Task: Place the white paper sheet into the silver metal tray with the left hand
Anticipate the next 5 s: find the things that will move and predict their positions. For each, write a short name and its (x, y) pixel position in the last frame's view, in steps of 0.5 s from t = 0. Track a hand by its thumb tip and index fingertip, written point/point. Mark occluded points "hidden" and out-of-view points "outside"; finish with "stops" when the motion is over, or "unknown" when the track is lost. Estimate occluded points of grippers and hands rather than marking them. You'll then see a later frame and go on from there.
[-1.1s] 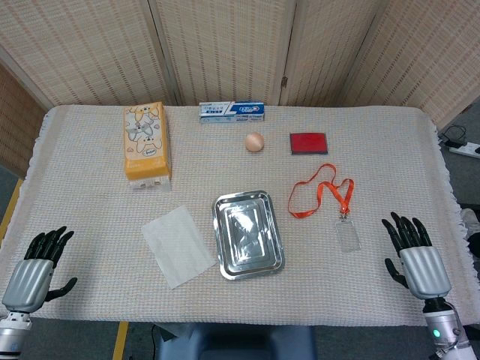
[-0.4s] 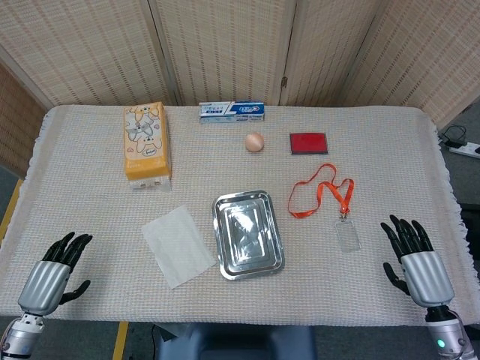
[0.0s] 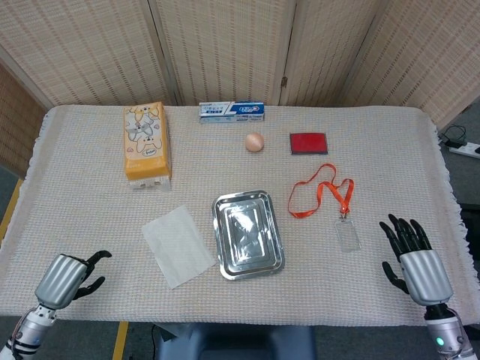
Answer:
white paper sheet: (179, 246) (179, 246) (179, 246) (179, 246) (179, 246) (179, 245) (178, 244) (176, 241) (177, 237) (209, 244) (234, 247)
left robot hand: (103, 278)/(111, 255) (117, 274)/(125, 258) (133, 267)/(142, 251) (144, 265)/(153, 249) (151, 264)/(160, 248) (160, 262)/(168, 250) (163, 261)/(166, 256) (161, 258)/(163, 253) (160, 254)/(163, 250) (190, 260)/(192, 256) (217, 260)/(220, 257)
right robot hand: (384, 263)/(380, 223) (385, 264)/(380, 223) (389, 263)/(386, 222) (393, 262)/(392, 221) (396, 261)/(396, 219) (400, 260)/(402, 218) (402, 261)/(403, 218) (401, 262)/(403, 220) (403, 265)/(406, 222) (418, 264)/(428, 219) (445, 262)/(465, 218)

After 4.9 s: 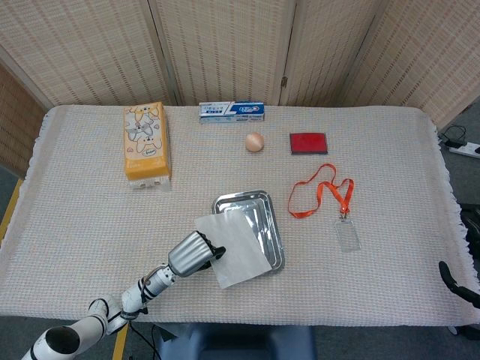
white paper sheet: (233, 248) (241, 244) (247, 238) (250, 238) (250, 238) (246, 236) stops
left robot hand: (215, 260)/(217, 257) (227, 257)/(229, 254) (233, 253)/(236, 248) (235, 252)/(239, 247) (234, 254)/(259, 228) (229, 250)/(255, 223) (227, 247)/(254, 218) (225, 250)/(253, 218) (226, 250)/(253, 215) (222, 247)/(246, 212) (167, 240)/(183, 199)
right robot hand: (442, 263)/(462, 218) (457, 262)/(478, 218) (456, 261)/(478, 217) (455, 263)/(477, 218) (454, 264)/(475, 219) (445, 265)/(465, 219) (450, 265)/(470, 220) (449, 268)/(469, 223) (449, 269)/(469, 223) (446, 271)/(466, 224) (438, 268)/(456, 223)

